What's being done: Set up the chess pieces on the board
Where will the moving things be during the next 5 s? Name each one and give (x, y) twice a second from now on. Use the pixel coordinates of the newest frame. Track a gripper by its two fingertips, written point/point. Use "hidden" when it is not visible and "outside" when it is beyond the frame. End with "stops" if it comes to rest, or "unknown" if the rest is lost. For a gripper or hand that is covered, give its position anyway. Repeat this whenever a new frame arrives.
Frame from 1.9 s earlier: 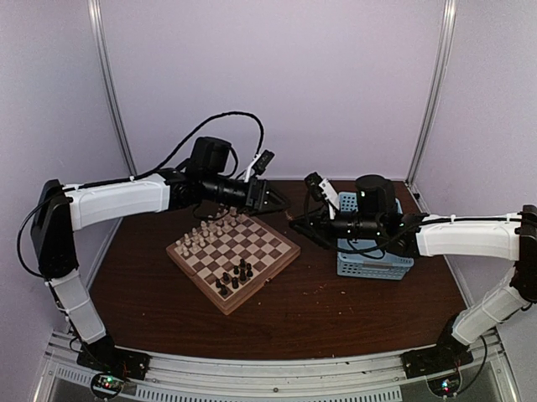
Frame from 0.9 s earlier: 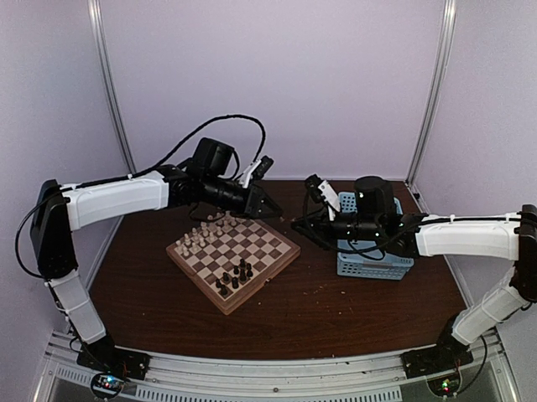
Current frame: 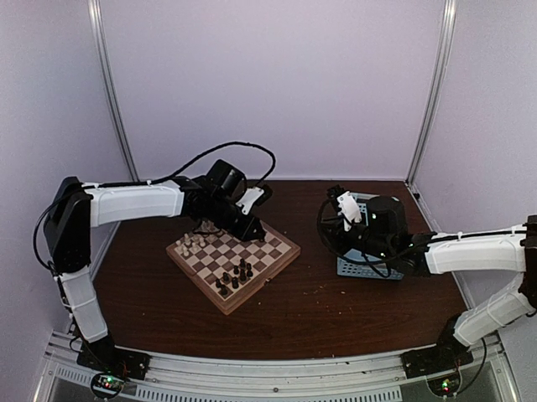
dark chess pawn: (263, 241) (259, 248) (255, 254) stops
dark chess piece: hidden hidden hidden hidden hidden (302, 219) (296, 211) (290, 209) (287, 210) stops
robot's left gripper: (261, 235)/(263, 236) (256, 248)/(258, 249) (253, 254)/(256, 256) (249, 253)/(257, 259) (246, 231)/(257, 239) (260, 221)/(269, 237) (273, 198)/(288, 231) (280, 196)/(293, 227) (283, 199)/(293, 223) (284, 202)/(291, 219) (280, 204)/(288, 218)
robot's right gripper: (318, 226)/(322, 224) (318, 224)/(322, 221) (318, 224)/(321, 222) (317, 226)/(321, 224) (313, 229)/(316, 227) (298, 217)/(301, 216) (291, 205)/(293, 205) (284, 203)/(285, 204) (282, 203)/(283, 205) (281, 204)/(283, 206) (284, 207)/(288, 211)

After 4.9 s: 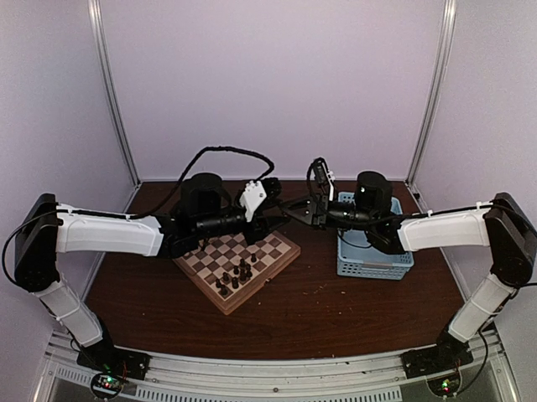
dark chess piece: (284, 211) (277, 197) (281, 204) (284, 206) (283, 207) (280, 210) (277, 225) (272, 244) (268, 259) stops
robot's left gripper: (281, 203)/(289, 218) (270, 192)/(277, 197) (277, 208)/(282, 204) (282, 213)/(285, 204) (283, 214)/(286, 205) (281, 217)/(286, 204) (230, 196)/(244, 183) (212, 202)/(232, 198) stops
robot's right gripper: (282, 207)/(285, 211) (302, 206)/(312, 205) (304, 224)/(314, 208) (286, 226)/(290, 210) (282, 217)/(287, 202) (281, 211)/(282, 207) (280, 217)/(281, 214) (270, 249)/(272, 247) (268, 258)/(269, 256) stops

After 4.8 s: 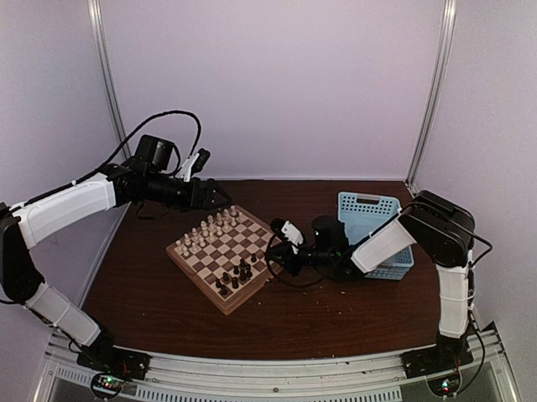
tall dark chess piece: hidden hidden hidden (342, 229) (342, 229) (343, 230) (346, 231) (358, 222) (327, 221) (294, 219) (261, 218)
robot's left gripper: (211, 204)/(231, 202) (210, 204)/(231, 202) (194, 201)/(219, 201) (186, 201)/(212, 199) (182, 190)/(208, 191) (169, 199)/(195, 204) (167, 197)/(193, 204) (172, 201)/(195, 209) (203, 222)/(219, 228) (225, 212)/(238, 223) (237, 216)/(249, 225)
robot's right gripper: (266, 255)/(268, 253) (265, 260)/(270, 251) (282, 216)/(295, 201) (360, 202)/(372, 203) (349, 232)/(358, 234) (342, 220)/(350, 223) (345, 225)/(348, 226) (357, 213)/(359, 214) (337, 194)/(339, 194) (281, 200)/(283, 200) (257, 198)/(259, 198)

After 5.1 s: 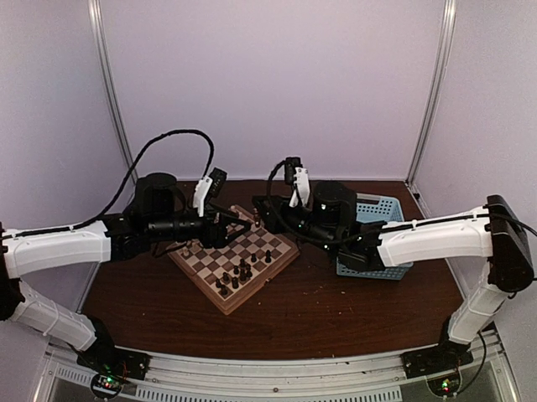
tall dark chess piece: (257, 218) (256, 218) (255, 218) (254, 220) (253, 222) (256, 231) (257, 235) (259, 237) (260, 240) (253, 235) (233, 224)
robot's left gripper: (238, 217)/(250, 226) (250, 220)/(258, 227) (255, 224)/(258, 227) (253, 226)/(256, 228) (253, 232)/(255, 236) (256, 241)/(258, 244) (258, 243)/(259, 247) (259, 245)/(260, 249) (259, 248)/(261, 252) (256, 245)/(258, 249) (229, 226)/(232, 229)
robot's right gripper: (254, 200)/(256, 200) (250, 196)/(252, 196) (250, 202)/(253, 202) (255, 207)/(269, 205) (265, 201)/(277, 198) (261, 226)/(271, 222) (259, 230)/(267, 227) (259, 230)/(264, 228) (259, 230)/(263, 228) (263, 228)/(265, 227) (270, 225)/(272, 224)

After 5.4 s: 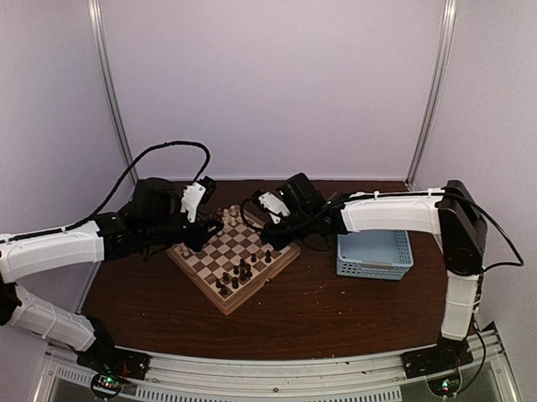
tall dark chess piece: (220, 216) (218, 218) (217, 219) (217, 219) (217, 219) (218, 220) (221, 223) (226, 225) (236, 226) (247, 226) (257, 226)
dark chess piece: (263, 241) (259, 243) (258, 248) (259, 249) stops
robot's left gripper: (217, 222)/(221, 225) (215, 224)/(219, 226) (215, 225)/(219, 228) (215, 225)/(219, 228) (215, 225)/(219, 228) (215, 225)/(219, 228) (215, 225)/(219, 228) (225, 228)/(228, 231) (243, 214)/(246, 215) (256, 231)/(257, 231) (258, 232)/(259, 232)
robot's right gripper: (263, 237)/(265, 236) (256, 238)/(258, 236) (258, 244)/(260, 243) (258, 247)/(259, 246) (257, 248)/(260, 245) (256, 247)/(260, 244) (257, 248)/(261, 245) (257, 231)/(265, 224) (266, 252)/(273, 230) (263, 239)/(270, 211) (255, 240)/(260, 213)

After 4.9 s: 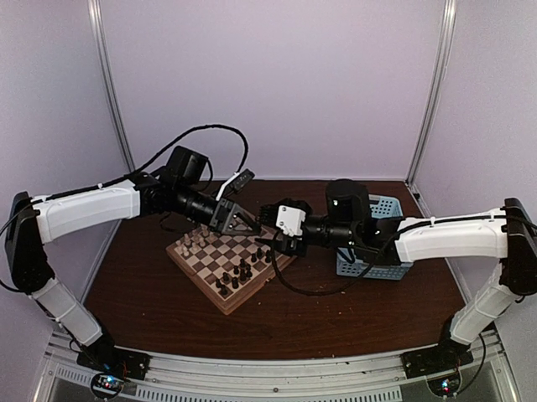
robot's left gripper: (258, 232)/(259, 232) (258, 231)/(260, 231) (253, 229)/(257, 228) (221, 208)/(233, 218) (237, 214)/(246, 239) (248, 210)/(253, 234) (250, 217)/(253, 233) (251, 220)/(252, 226) (250, 224)/(251, 230) (254, 217)/(256, 222) (224, 241)/(227, 244)
robot's right gripper: (255, 240)/(261, 213) (252, 238)/(256, 217) (254, 237)/(257, 220) (266, 245)/(270, 230) (256, 228)/(261, 220) (245, 231)/(249, 229) (242, 222)/(246, 223) (240, 223)/(244, 225) (250, 216)/(259, 217) (264, 222)/(277, 220) (267, 228)/(281, 225)

